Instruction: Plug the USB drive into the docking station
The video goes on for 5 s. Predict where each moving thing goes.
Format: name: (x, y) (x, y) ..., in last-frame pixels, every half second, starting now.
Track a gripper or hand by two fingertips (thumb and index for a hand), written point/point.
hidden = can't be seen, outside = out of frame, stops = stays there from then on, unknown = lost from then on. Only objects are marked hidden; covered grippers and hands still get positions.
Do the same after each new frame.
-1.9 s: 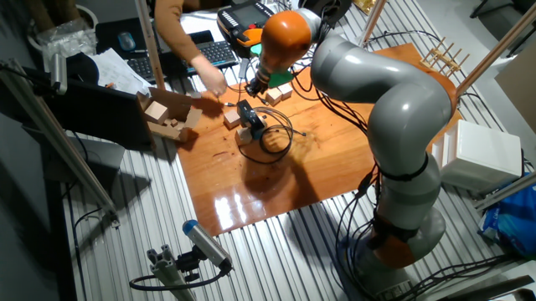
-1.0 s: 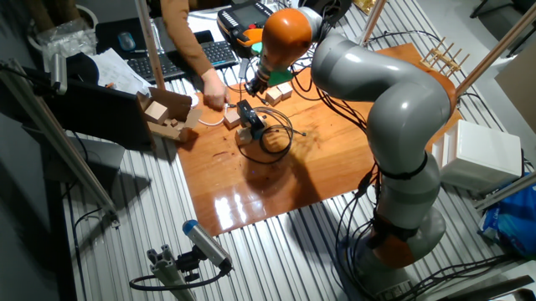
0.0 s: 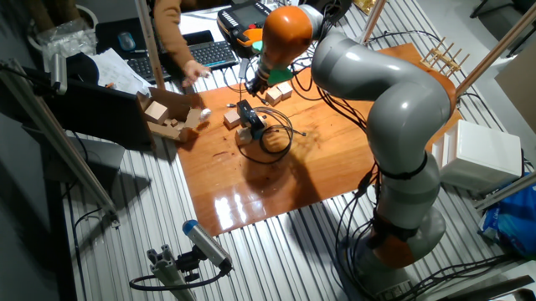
white USB cable with round puck: (205, 105) (225, 121) (232, 126) (234, 129) (237, 133) (240, 139) stops
human hand: (209, 70)/(205, 76) (226, 82)/(222, 87) (238, 85)/(235, 93) (244, 87)/(242, 97) (245, 89)/(243, 101) (248, 89)/(245, 103) (249, 90)/(248, 103) (250, 94)/(251, 105) (250, 100)/(252, 107) (250, 100)/(252, 107) (240, 94)/(242, 101)

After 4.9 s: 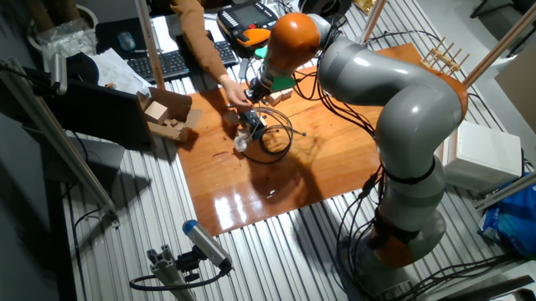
human hand: (247, 101)/(250, 108) (213, 66)/(208, 72) (188, 21)/(182, 27) (176, 10)/(170, 16) (173, 19)/(167, 24) (173, 19)/(167, 24) (173, 19)/(168, 24) (174, 20)/(171, 25) stops
gripper: (254, 102)/(256, 101) (254, 104)/(255, 103) (253, 108)/(255, 108) (253, 112)/(255, 112) (252, 116)/(254, 115) (254, 118)/(256, 117) stops

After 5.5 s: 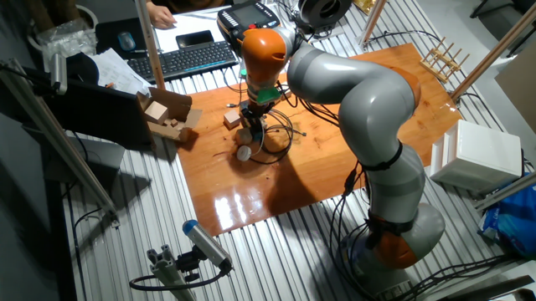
gripper: (255, 120)/(257, 120) (255, 121)/(256, 120) (255, 121)/(257, 120) (255, 122)/(257, 121) (255, 122)/(257, 121) (255, 122)/(257, 121) (255, 122)/(256, 121) (254, 122)/(256, 121) (252, 122)/(258, 120) (246, 117)/(258, 114) (252, 105)/(260, 103)

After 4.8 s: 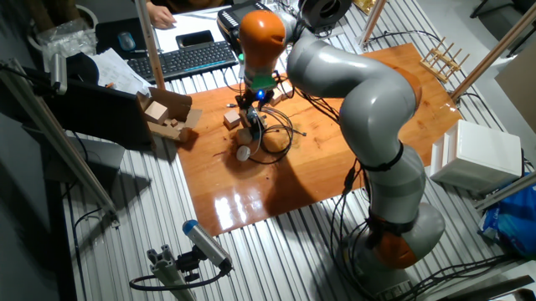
human hand: (175, 20)/(173, 26) (176, 18)/(173, 25) (190, 25)/(188, 34) (214, 39)/(214, 50) (210, 40)/(208, 51) (199, 44)/(197, 54) (200, 45)/(197, 56) (208, 41)/(207, 51) (195, 38)/(194, 48) (166, 37)/(163, 46) (137, 37)/(132, 44)
gripper: (248, 111)/(258, 108) (262, 93)/(264, 92) (278, 83)/(278, 83) stops

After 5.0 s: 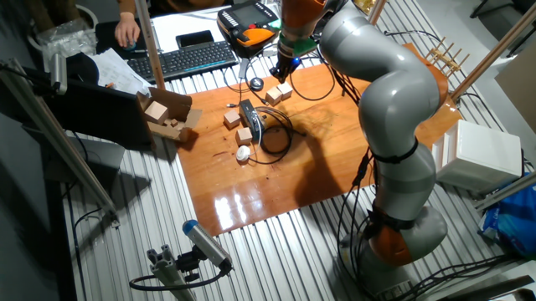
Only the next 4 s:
human hand: (137, 37)/(132, 44) (137, 36)/(131, 43) (137, 35)/(131, 42) (138, 34)/(132, 41) (140, 34)/(134, 40) (206, 39)/(205, 49) (222, 40)/(223, 51) (223, 41)/(223, 52) (180, 24)/(176, 35)

